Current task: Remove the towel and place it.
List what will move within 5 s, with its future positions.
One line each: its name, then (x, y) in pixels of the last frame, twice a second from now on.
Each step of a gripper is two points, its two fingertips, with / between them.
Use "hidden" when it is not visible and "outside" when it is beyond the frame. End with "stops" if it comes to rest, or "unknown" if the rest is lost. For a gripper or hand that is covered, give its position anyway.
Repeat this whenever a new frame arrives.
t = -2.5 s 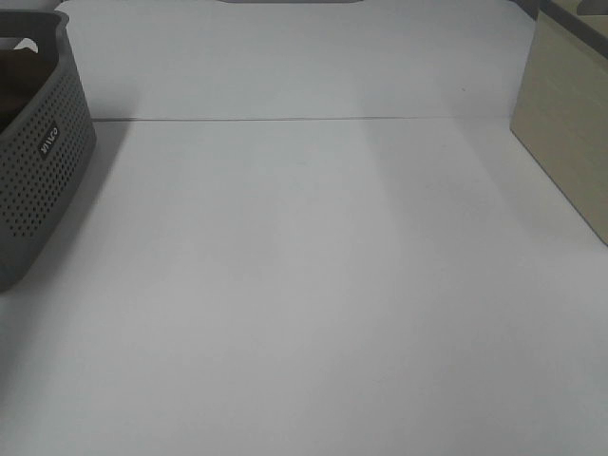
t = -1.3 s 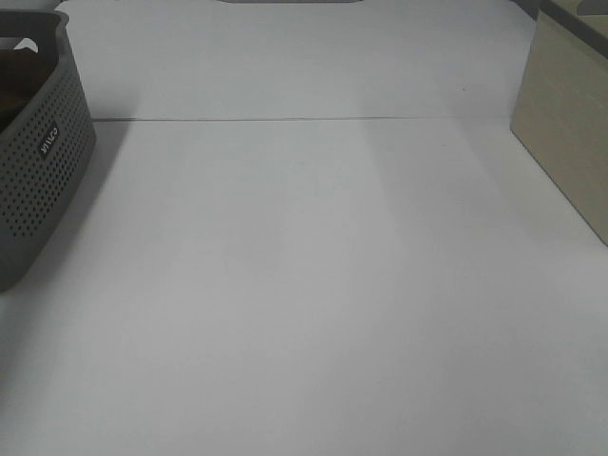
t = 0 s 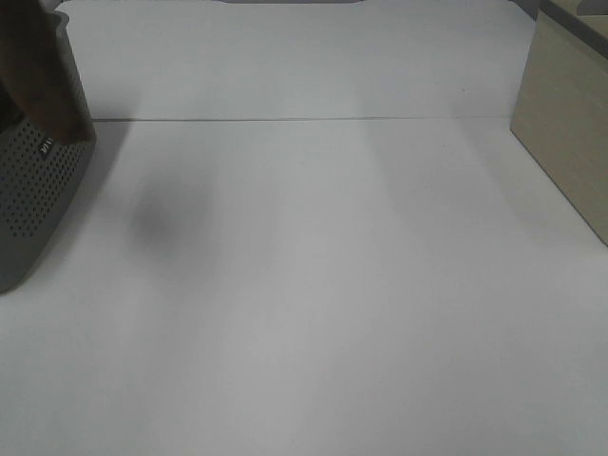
brown towel: (34, 70) (130, 82) (144, 91) (146, 92) (152, 96) (156, 97) (157, 97) (167, 76) (173, 53) (232, 68) (365, 79)
right gripper: outside (513, 160)/(566, 88) (397, 132)/(434, 74) (272, 109)/(292, 68) (214, 135)/(228, 109) (193, 158)/(203, 142) (202, 146)/(207, 136) (259, 90)/(261, 83) (323, 27)/(325, 21) outside outside

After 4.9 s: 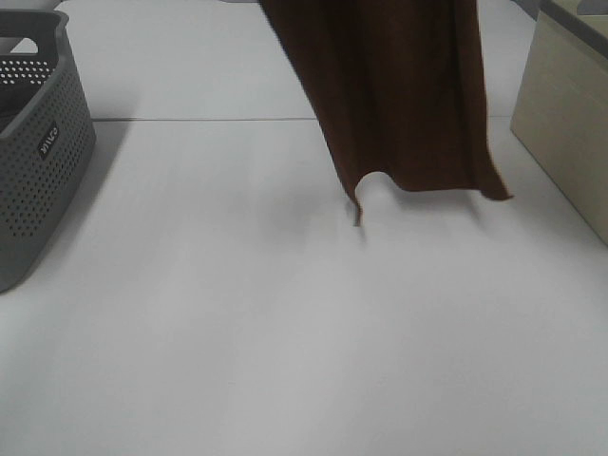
brown towel: (397, 85) (299, 69) (265, 66) (276, 66) (298, 65) (297, 64) (295, 68) (288, 74) (287, 78) (297, 82) (297, 87)

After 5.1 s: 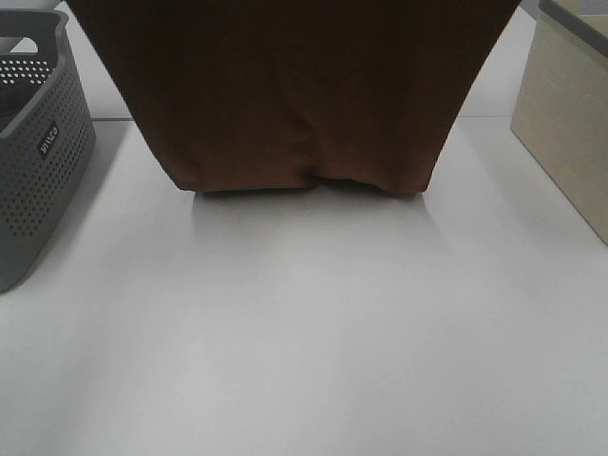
brown towel: (296, 87) (301, 114) (308, 196) (321, 286) (338, 321) (334, 323) stops
left gripper: outside (63, 53)/(72, 44) (62, 192)/(72, 181) (72, 351)/(85, 340) outside outside outside outside outside (184, 211)/(264, 227) (174, 181)/(244, 186)
right gripper: outside (547, 65)/(555, 76) (558, 172)/(566, 185) (570, 334)/(579, 348) outside outside outside outside outside (471, 156)/(538, 172) (449, 144)/(505, 156)

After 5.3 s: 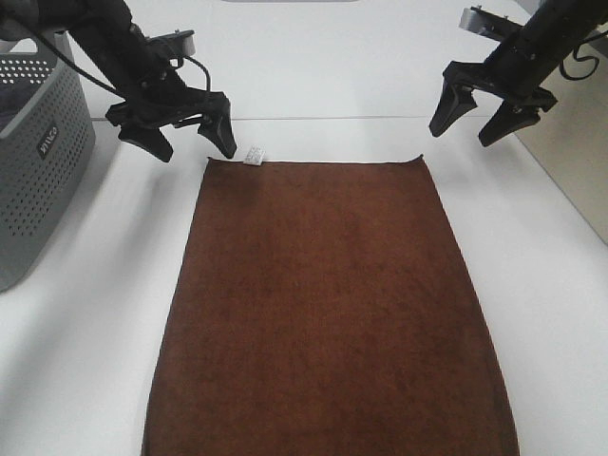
brown towel: (331, 325) (331, 325) (331, 325) (331, 325) (331, 325) (331, 325) (329, 319) (326, 304) (315, 292) stops
left gripper: (167, 161)/(231, 158) (166, 182)/(227, 177) (169, 184)/(229, 180) (189, 184)/(244, 174) (215, 186)/(251, 176) (241, 192)/(251, 188) (237, 179)/(242, 176) (238, 132)/(243, 128) (237, 104)/(243, 100) (236, 106)/(242, 102) (237, 110)/(244, 106)
right gripper: (434, 136)/(484, 145) (416, 166)/(462, 179) (413, 168)/(456, 181) (399, 173)/(442, 183) (396, 178)/(427, 184) (403, 182)/(412, 184) (406, 170)/(411, 171) (406, 132)/(411, 134) (405, 111)/(409, 113) (401, 120)/(406, 122) (400, 115)/(405, 117)

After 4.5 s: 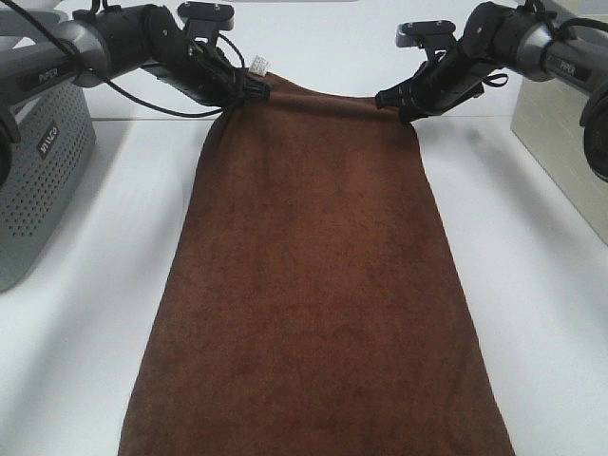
left gripper: (236, 106)/(242, 103) (237, 110)/(244, 106) (237, 107)/(244, 104) (238, 113)/(249, 107) (239, 118)/(253, 111) (238, 125)/(255, 117) (234, 137)/(250, 128) (229, 144)/(246, 135) (225, 124)/(241, 114) (224, 75)/(241, 66) outside
right gripper: (401, 121)/(406, 123) (400, 115)/(405, 117) (399, 114)/(404, 116) (392, 118)/(402, 119) (385, 122)/(400, 122) (380, 122)/(403, 121) (380, 116)/(416, 113) (380, 112)/(424, 109) (381, 102)/(428, 98) (387, 70)/(439, 65) outside

